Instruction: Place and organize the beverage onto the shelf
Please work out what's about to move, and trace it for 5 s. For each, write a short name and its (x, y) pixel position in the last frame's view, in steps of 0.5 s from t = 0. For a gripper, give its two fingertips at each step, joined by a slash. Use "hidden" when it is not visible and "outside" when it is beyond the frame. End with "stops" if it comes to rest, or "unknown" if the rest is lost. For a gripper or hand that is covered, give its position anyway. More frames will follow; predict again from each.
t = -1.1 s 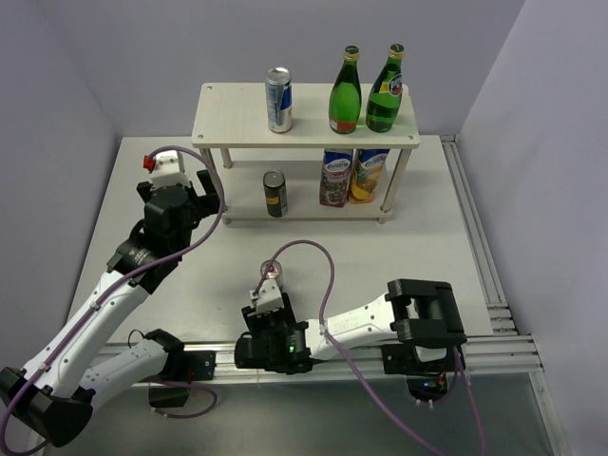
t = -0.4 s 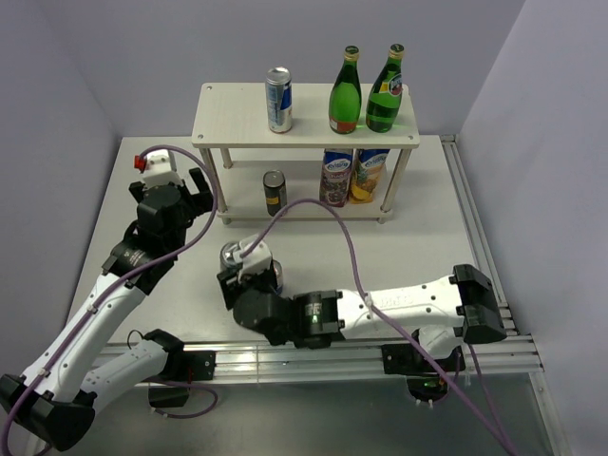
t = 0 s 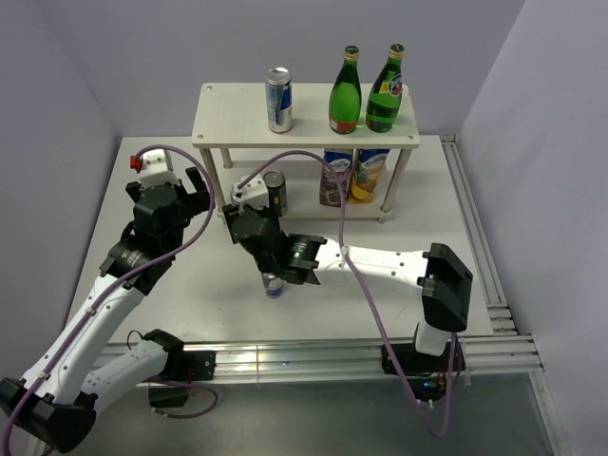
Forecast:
black and yellow can: (244, 208) (245, 193) (251, 186) stops
robot's left gripper: (166, 192)/(204, 183) (166, 192)/(204, 183) (166, 192)/(204, 183) (167, 192)/(204, 183) (167, 192)/(204, 183) (167, 192)/(204, 183) (166, 192)/(204, 183) (166, 192)/(204, 183) (184, 194)/(221, 189) (242, 257)/(274, 267) (239, 297)/(273, 302)
robot's right gripper: (234, 216)/(257, 208) (237, 204)/(257, 197) (244, 199)/(264, 193) (243, 199)/(263, 194) (240, 195)/(266, 189) (238, 195)/(266, 188) (234, 204)/(263, 197) (237, 209)/(268, 203) (258, 257)/(294, 249) (322, 273)/(357, 272) (334, 275)/(368, 276)

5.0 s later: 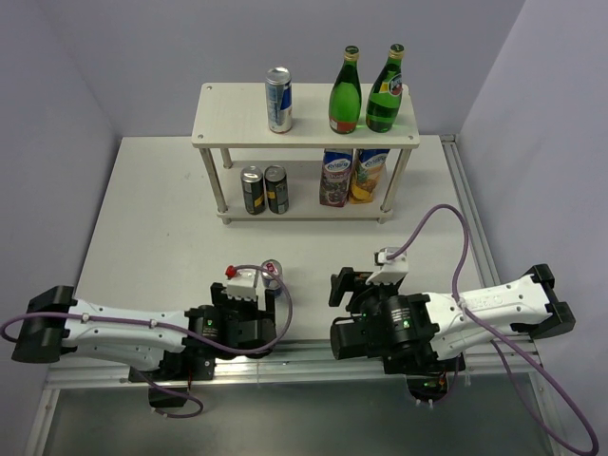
Red Bull can with red tab: (273, 278) (272, 278) (271, 277) hidden (224, 100) (245, 99) (243, 97) stops
robot's left gripper: (237, 297)/(271, 302) (248, 282)/(281, 284) (263, 268)/(281, 269) (256, 209)/(279, 209) (221, 100)/(248, 99) (236, 96)/(260, 99) (226, 91)/(265, 95) (219, 104)/(260, 107) (194, 175)/(233, 175) (134, 168)/(174, 167) (161, 168)/(201, 169)
robot's right gripper: (334, 275)/(368, 276) (336, 276)/(370, 277) (343, 277)/(376, 278) (341, 276)/(375, 275) (340, 274)/(374, 272) (339, 275)/(373, 273) (339, 275)/(372, 274) (338, 276)/(371, 275) (322, 273)/(360, 268) (380, 177)/(420, 176) (394, 184)/(436, 182)

